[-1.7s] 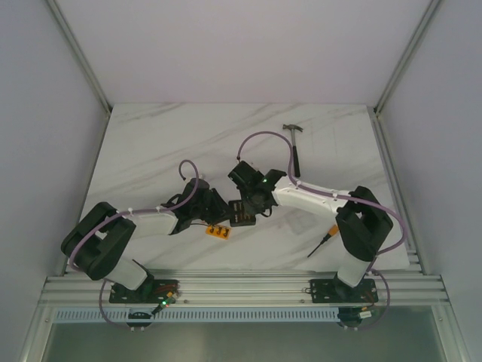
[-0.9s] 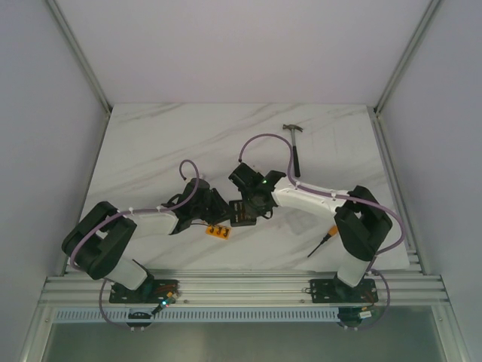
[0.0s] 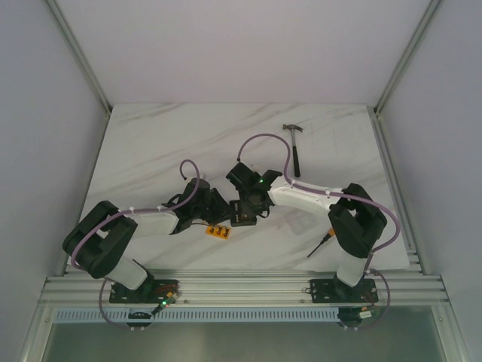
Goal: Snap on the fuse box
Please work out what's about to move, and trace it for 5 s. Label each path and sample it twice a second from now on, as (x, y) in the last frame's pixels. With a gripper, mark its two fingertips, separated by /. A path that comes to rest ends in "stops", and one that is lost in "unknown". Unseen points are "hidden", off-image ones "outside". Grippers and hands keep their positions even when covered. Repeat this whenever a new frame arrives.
clear plastic fuse box cover: (300, 221) (300, 221) (300, 221) (300, 221) (284, 217) (277, 216) (275, 216) (269, 217) (261, 216) (252, 213) (242, 211)
left gripper: (232, 208)/(231, 216) (230, 206)/(231, 216) (216, 183)/(236, 207) (218, 186)/(234, 211) (218, 186)/(235, 212) (218, 187)/(235, 212) (217, 187)/(234, 213) (216, 188)/(234, 214) (215, 186)/(233, 212) (213, 182)/(231, 208) (210, 178)/(230, 204)
right gripper: (245, 214)/(249, 212) (246, 213)/(251, 211) (289, 211)/(302, 212) (300, 219)/(318, 228) (284, 219)/(300, 226) (279, 210)/(295, 214) (279, 206)/(291, 208) (275, 211)/(283, 213) (268, 212)/(274, 214) (259, 209)/(265, 212) (250, 206)/(256, 210)

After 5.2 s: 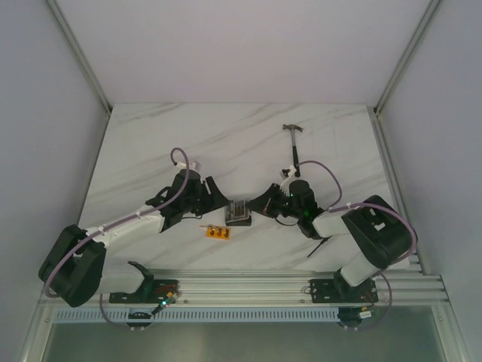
black fuse box base: (238, 213) (237, 213) (237, 213) (238, 213) (240, 213) (242, 213) (241, 213) (241, 212) (241, 212) (242, 212) (249, 210)
clear plastic fuse box cover: (238, 210) (238, 210) (238, 210) (239, 210) (240, 210) (241, 210) (241, 210) (241, 210) (241, 210) (242, 210) (249, 209)
left gripper: (209, 176)/(229, 202) (217, 180)/(231, 207) (218, 183)/(232, 209) (222, 186)/(235, 213) (222, 187)/(236, 213) (222, 189)/(236, 216) (220, 192)/(236, 219) (217, 190)/(233, 216) (216, 183)/(233, 209) (215, 175)/(234, 201) (214, 172)/(234, 198)
right gripper: (246, 204)/(252, 209) (248, 209)/(252, 213) (246, 205)/(252, 210) (245, 210)/(252, 215) (243, 210)/(250, 215) (244, 210)/(257, 212) (248, 218)/(256, 221) (249, 216)/(257, 219) (248, 207)/(257, 210) (249, 197)/(257, 201) (261, 187)/(271, 193)

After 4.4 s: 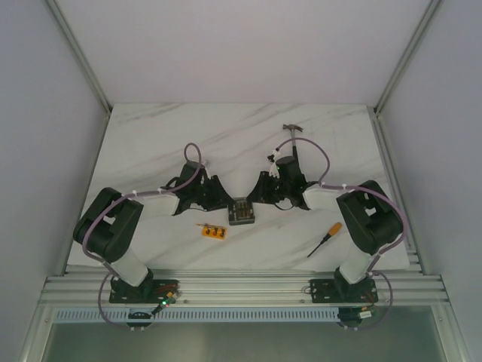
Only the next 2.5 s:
black fuse box base: (241, 212) (248, 211) (252, 210) stops
clear plastic fuse box cover: (241, 210) (248, 209) (252, 208) stops
left gripper: (215, 176)/(233, 202) (214, 173)/(234, 198) (189, 167)/(213, 183) (122, 190)/(157, 175) (115, 182)/(153, 170) (123, 176)/(163, 170)
right gripper: (247, 198)/(255, 202) (259, 189)/(268, 195) (287, 175)/(293, 183) (316, 189)/(326, 196) (322, 191)/(334, 198) (321, 191)/(333, 198)

